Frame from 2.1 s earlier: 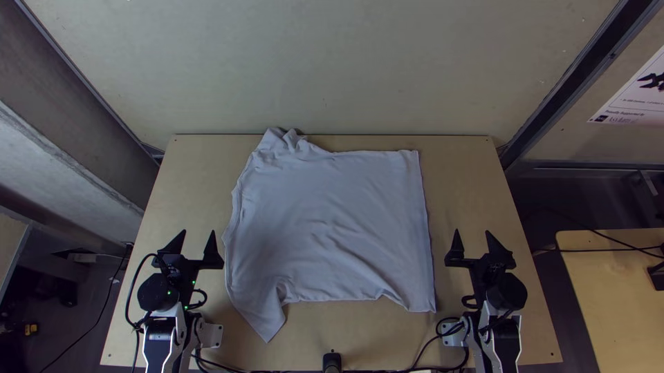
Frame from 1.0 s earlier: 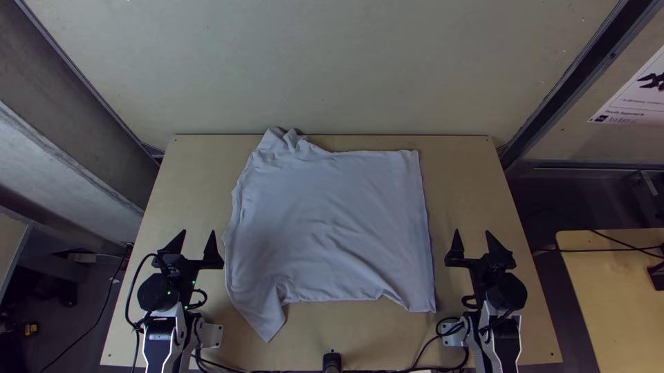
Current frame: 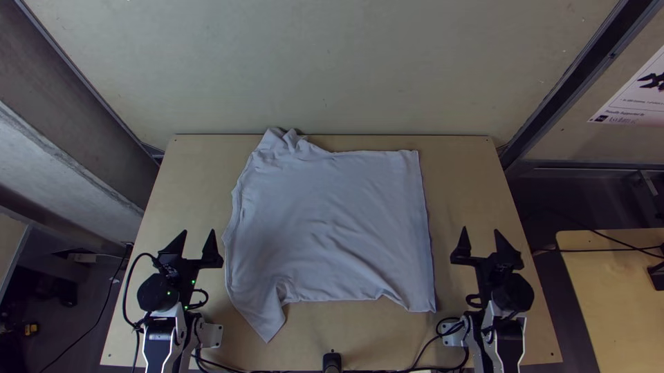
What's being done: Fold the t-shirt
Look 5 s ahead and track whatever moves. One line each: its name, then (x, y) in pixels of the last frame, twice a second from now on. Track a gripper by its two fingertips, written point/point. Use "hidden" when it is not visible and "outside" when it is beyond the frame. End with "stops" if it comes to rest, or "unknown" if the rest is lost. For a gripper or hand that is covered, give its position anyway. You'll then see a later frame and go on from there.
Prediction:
robot's left gripper: (186, 231)/(217, 231) (171, 198)/(205, 198) (169, 144)/(205, 143) (193, 132)/(225, 130) (228, 130)/(254, 127) (243, 127)/(267, 126) (252, 138)/(275, 138) (254, 139)/(276, 140) (252, 135)/(274, 136) (252, 131)/(274, 133) (255, 137)/(276, 139)
robot's right gripper: (462, 226)/(495, 229) (483, 195)/(521, 199) (474, 159)/(508, 165) (462, 151)/(492, 162) (442, 161)/(468, 172) (437, 161)/(462, 172) (433, 164)/(458, 175) (427, 155)/(452, 166) (417, 148)/(441, 158) (413, 150)/(437, 160) (411, 147)/(434, 156)

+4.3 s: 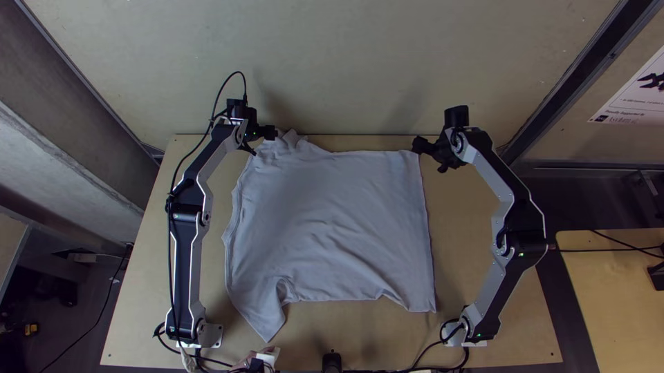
light grey t-shirt: (326, 230) (326, 230) (326, 230) (326, 230) (326, 230) (326, 229) (326, 230) (326, 233) (326, 238) (325, 244) (325, 246)
robot's left gripper: (251, 128)/(274, 130) (254, 136)/(276, 138) (258, 139)/(280, 140) (257, 134)/(279, 134) (256, 137)/(278, 138) (250, 125)/(273, 125) (253, 138)/(253, 138) (247, 146)/(251, 146) (245, 165)/(245, 165) (238, 186)/(238, 186) (238, 201)/(238, 201)
robot's right gripper: (414, 149)/(438, 159) (413, 146)/(436, 156) (409, 148)/(432, 157) (406, 146)/(428, 156) (403, 150)/(425, 159) (399, 149)/(421, 156) (407, 148)/(430, 155) (411, 157)/(435, 163) (412, 161)/(437, 167) (410, 178)/(437, 183) (411, 195)/(438, 199)

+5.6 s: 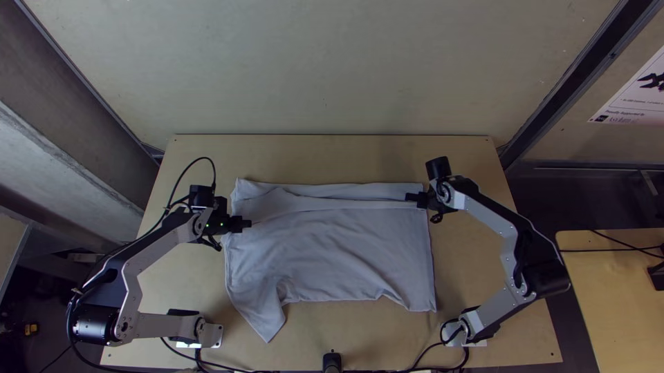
robot's left gripper: (226, 226)/(251, 225) (209, 219)/(236, 217) (215, 260)/(243, 268) (221, 296)/(247, 310) (227, 303)/(253, 317) (230, 305)/(254, 323) (235, 301)/(258, 320) (240, 297)/(263, 315) (239, 296)/(263, 313) (237, 281)/(262, 295) (232, 263)/(232, 263)
robot's right gripper: (414, 201)/(441, 205) (443, 188)/(472, 197) (450, 192)/(481, 201) (449, 193)/(480, 202) (446, 195)/(477, 204) (435, 237)/(465, 242) (427, 294)/(458, 291) (421, 305)/(450, 301) (417, 316)/(444, 305) (413, 299)/(440, 288) (421, 276)/(450, 269)

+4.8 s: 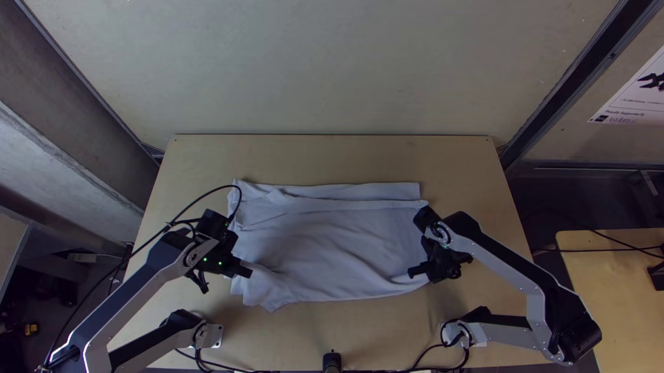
light grey t-shirt: (324, 242) (325, 226) (324, 220) (323, 214) stops
robot's left gripper: (224, 263)/(250, 273) (227, 245)/(227, 245) (224, 219)/(224, 219) (230, 201)/(230, 201) (231, 190)/(251, 199) (224, 193)/(248, 199) (207, 184)/(230, 181) (204, 207)/(220, 196) (214, 216)/(226, 204) (240, 219)/(252, 208) (255, 217)/(272, 208)
robot's right gripper: (419, 285)/(447, 277) (418, 256)/(447, 250) (412, 226)/(441, 222) (407, 209)/(435, 206) (406, 199)/(433, 197) (414, 191)/(441, 189) (445, 157)/(476, 161) (457, 157)/(490, 164) (461, 160)/(495, 168) (454, 160)/(487, 167) (453, 167)/(487, 175)

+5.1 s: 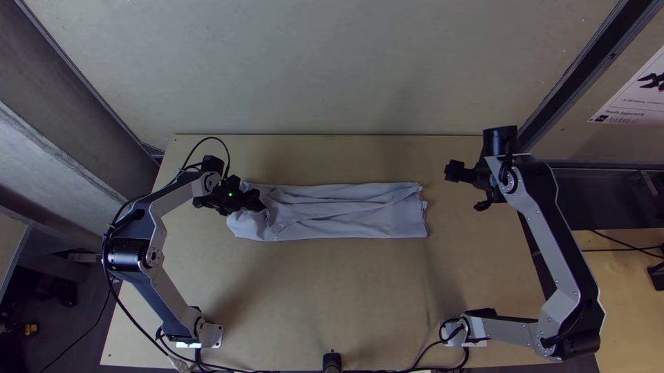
light grey t-shirt: (326, 211) (285, 209) (244, 207) (228, 206) (248, 207) (259, 208) (268, 209) stops
robot's left gripper: (253, 217)/(271, 209) (220, 211)/(244, 209) (148, 192)/(176, 193) (144, 175)/(176, 187) (189, 170)/(216, 189) (237, 184)/(258, 206) (286, 197)/(308, 213) (323, 192)/(348, 195) (262, 150)/(290, 154) (170, 128)/(206, 130) (131, 158)/(172, 157)
robot's right gripper: (453, 171)/(486, 178) (451, 175)/(483, 183) (456, 176)/(488, 186) (457, 174)/(488, 184) (467, 175)/(498, 186) (473, 179)/(505, 191) (471, 189)/(503, 201) (473, 191)/(505, 202) (488, 134)/(526, 141) (501, 107)/(544, 110) (507, 150)/(554, 151)

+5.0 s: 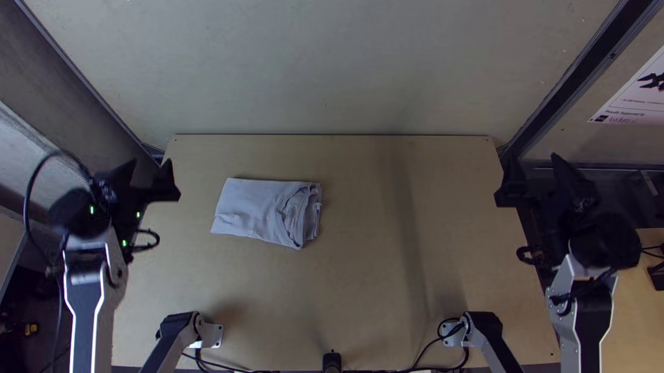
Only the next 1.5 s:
robot's left gripper: (131, 158)/(172, 157) (145, 205)/(185, 205) (174, 226)/(207, 226) (171, 227)/(205, 226)
robot's right gripper: (507, 150)/(554, 151) (484, 205)/(525, 204) (456, 225)/(488, 226) (450, 229)/(480, 231)

